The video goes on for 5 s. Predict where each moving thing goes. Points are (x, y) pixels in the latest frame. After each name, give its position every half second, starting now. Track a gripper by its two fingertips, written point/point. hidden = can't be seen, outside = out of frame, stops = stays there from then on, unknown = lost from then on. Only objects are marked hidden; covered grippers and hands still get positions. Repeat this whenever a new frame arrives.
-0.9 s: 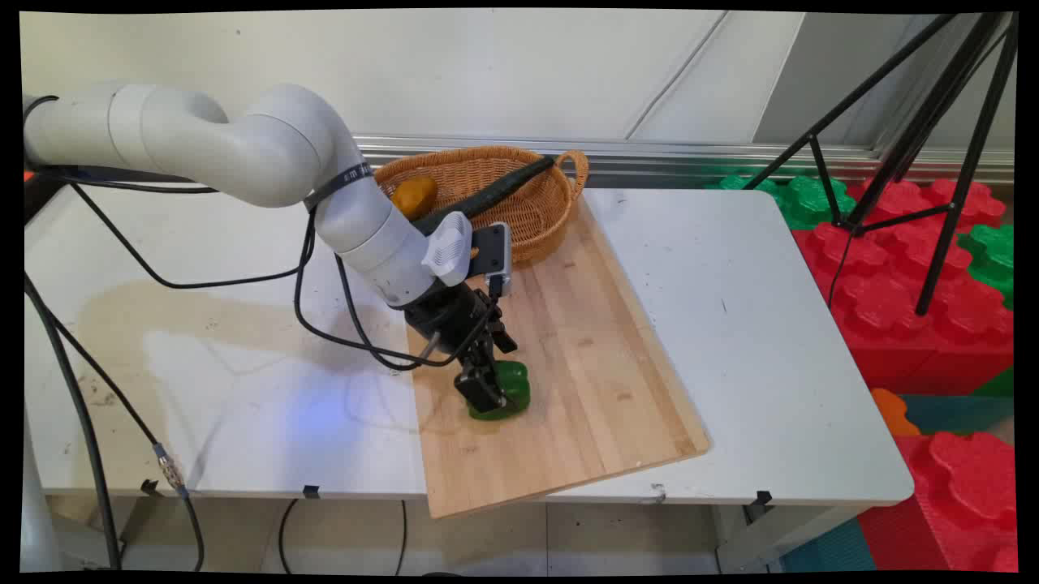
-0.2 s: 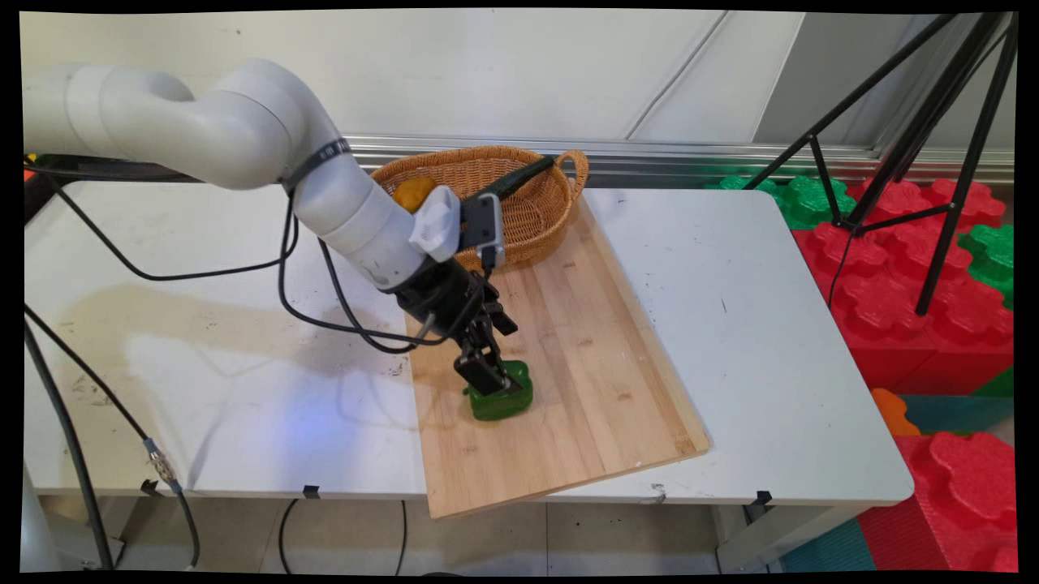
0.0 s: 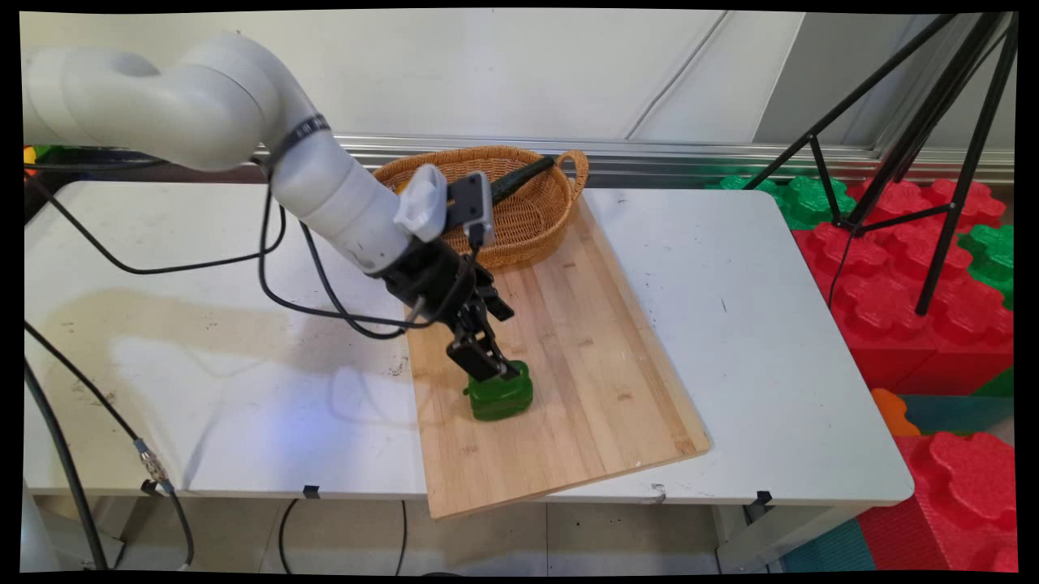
black robot gripper: (513, 375)/(510, 315) (486, 332)/(481, 272) (443, 274)/(437, 221) (417, 228)/(411, 180) (429, 205)/(412, 163) (450, 203)/(430, 164) (466, 212)/(445, 174) (482, 221)/(461, 183) (488, 223)/(471, 191) (488, 220)/(476, 196) (485, 202)/(475, 182)

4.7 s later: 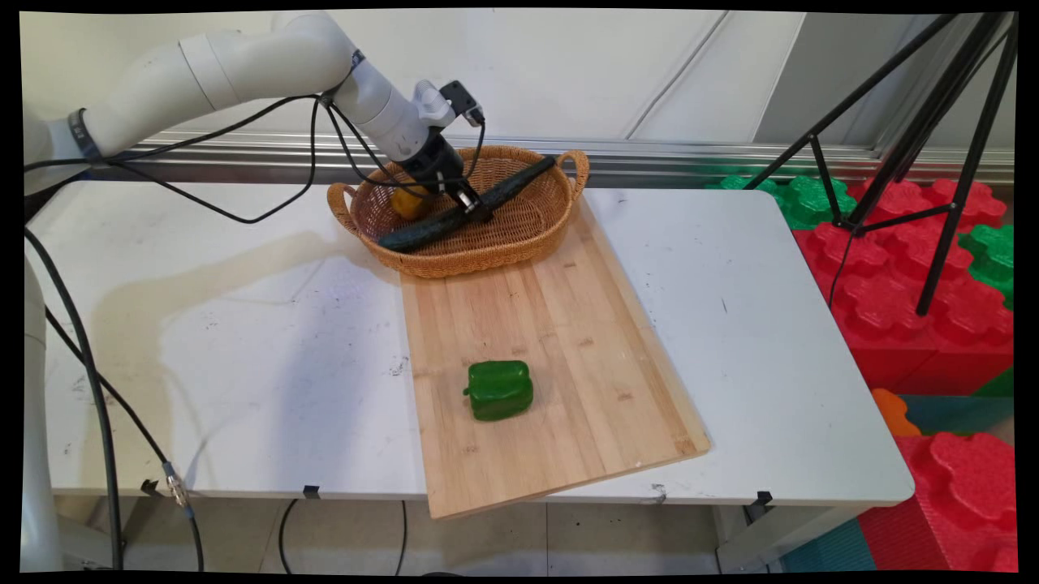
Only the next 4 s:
long dark green cucumber: (468, 209) (463, 186) (459, 162) (457, 150) (459, 163) (462, 176) (474, 211) (491, 258) (507, 305)
black robot gripper: (487, 219)/(477, 198) (483, 194)/(474, 174) (480, 169)/(470, 149) (478, 158)/(469, 138) (481, 173)/(472, 152) (483, 188)/(476, 166) (495, 224)/(489, 201) (512, 270)/(505, 248) (529, 317)/(522, 294)

